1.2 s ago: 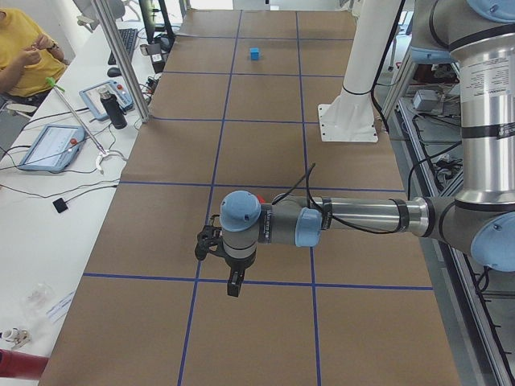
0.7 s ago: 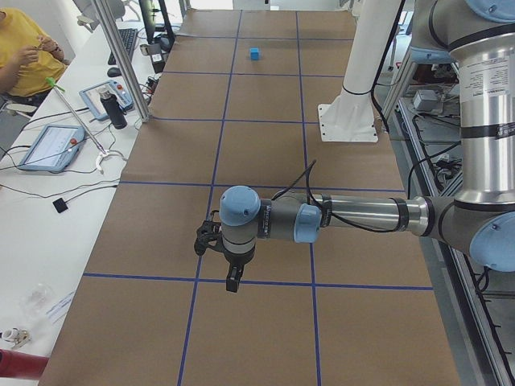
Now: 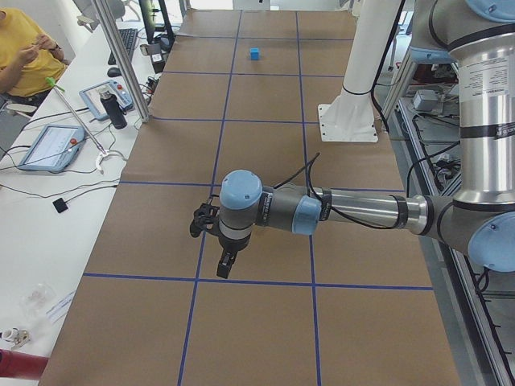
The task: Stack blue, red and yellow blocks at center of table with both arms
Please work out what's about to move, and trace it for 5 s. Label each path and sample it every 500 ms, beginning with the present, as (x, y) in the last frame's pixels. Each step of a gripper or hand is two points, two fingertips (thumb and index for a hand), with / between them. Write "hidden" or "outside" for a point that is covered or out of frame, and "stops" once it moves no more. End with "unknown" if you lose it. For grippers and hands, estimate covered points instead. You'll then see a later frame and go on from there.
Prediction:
blue block: (254, 54) (254, 54) (254, 54) (254, 54) (254, 55) (254, 55) (255, 56) (255, 57) (253, 58) (246, 65) (245, 83)
robot's left gripper: (224, 274)/(235, 247) (191, 250)/(209, 228) (186, 248)/(205, 225) stops
robot's right gripper: (262, 6)/outside (260, 9)/(256, 5) (256, 26)/(254, 21) (254, 50)/(253, 42) (256, 59)/(254, 51) (255, 57)/(253, 49) (254, 56)/(252, 47) (254, 59)/(252, 50) (254, 63)/(253, 59) (244, 71)/(243, 66) (233, 92)/(234, 86)

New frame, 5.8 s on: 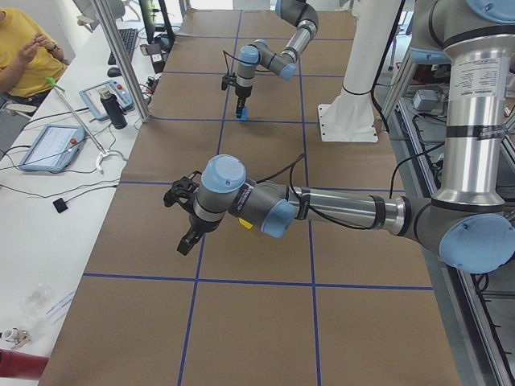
robot's left gripper: (185, 250)/(205, 228) (185, 251)/(204, 228) (185, 250)/(204, 228) (185, 245)/(204, 223) (197, 225)/(213, 204) (214, 209)/(227, 190) (231, 199)/(244, 183) (245, 196)/(258, 181) (251, 194)/(263, 179) (250, 196)/(263, 182) (249, 200)/(262, 185)
robot's right gripper: (239, 119)/(241, 113) (243, 122)/(244, 116) (239, 119)/(242, 108) (216, 90)/(220, 81) (215, 47)/(215, 38) (223, 18)/(220, 10) (236, 4)/outside (242, 3)/outside stops

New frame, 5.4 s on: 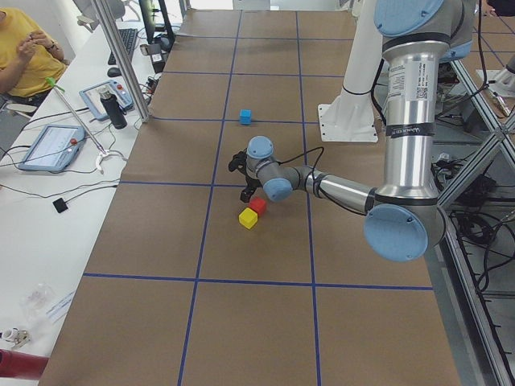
red block: (257, 205) (258, 206) (258, 206) (258, 207) (258, 205) (252, 180) (246, 156) (242, 135) (243, 121) (243, 106) (244, 104)
robot's left gripper: (247, 201)/(259, 186) (246, 207)/(258, 192) (250, 214)/(262, 198) (250, 214)/(262, 198) (250, 214)/(260, 200) (252, 207)/(259, 197) (244, 174)/(250, 165) (237, 133)/(241, 125) (238, 113)/(240, 106) (240, 110)/(242, 103) (243, 111)/(245, 104)
robot's right gripper: (242, 3)/outside (242, 3)/outside (242, 3)/outside (242, 3)/outside (242, 3)/outside (245, 5)/outside (257, 9)/(255, 3) stops

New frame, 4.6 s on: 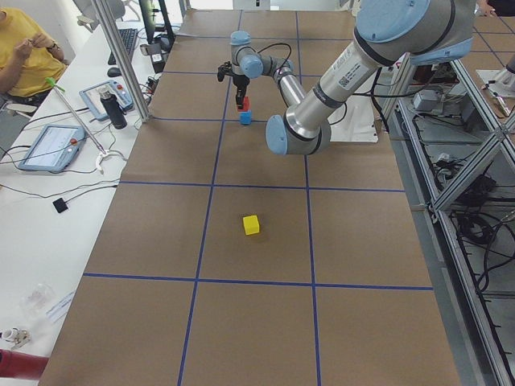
hand on the left: (26, 40)/(31, 42) (30, 42)/(37, 43) (35, 43)/(43, 45) (34, 39)/(42, 40) (29, 29)/(34, 27) (23, 19)/(27, 15) (28, 28)/(34, 27) (29, 34)/(35, 34) (28, 37)/(34, 39) (26, 41)/(32, 44) (26, 42)/(32, 45)
hand on the right: (36, 35)/(31, 42) (38, 39)/(33, 44) (41, 42)/(34, 47) (39, 39)/(34, 42) (34, 31)/(31, 29) (29, 23)/(28, 16) (33, 31)/(28, 29) (34, 34)/(27, 36) (33, 34)/(25, 37) stops
robot's left gripper: (241, 110)/(243, 103) (243, 111)/(245, 104) (243, 111)/(245, 105) (243, 111)/(245, 105) (242, 112)/(246, 101) (240, 109)/(245, 98) (236, 131)/(245, 119) (229, 172)/(244, 161) (229, 207)/(249, 198) (228, 220)/(250, 214) (232, 225)/(253, 219)

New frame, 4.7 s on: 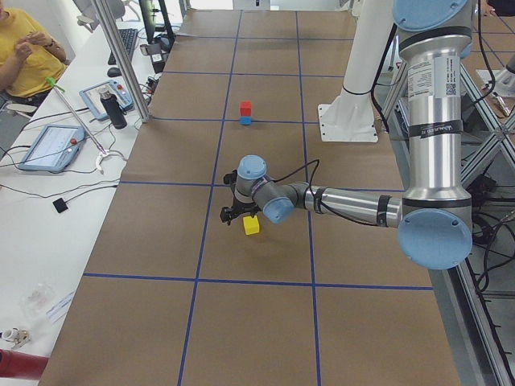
yellow block: (251, 224) (251, 225) (251, 225) (251, 222) (250, 209) (247, 185) (242, 151) (244, 129) (247, 108) (248, 96) (246, 98)
robot's left gripper: (229, 224)/(251, 217) (233, 225)/(255, 218) (238, 225)/(259, 219) (241, 229)/(260, 224) (244, 218)/(255, 213) (236, 191)/(243, 182) (236, 161)/(239, 151) (253, 119)/(254, 111) (250, 101)/(250, 94) (245, 104)/(246, 97) (242, 106)/(243, 99)

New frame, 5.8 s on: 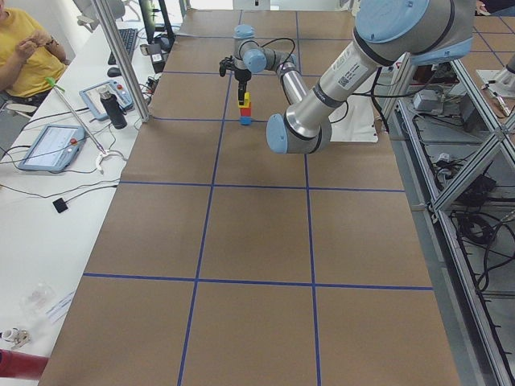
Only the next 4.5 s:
robot's left gripper: (241, 106)/(243, 96) (238, 97)/(241, 85) (224, 114)/(233, 100) (203, 173)/(220, 157) (218, 253)/(235, 230) (229, 292)/(240, 263) (229, 290)/(238, 261) (226, 286)/(235, 257) (227, 291)/(235, 261) (231, 297)/(239, 266)

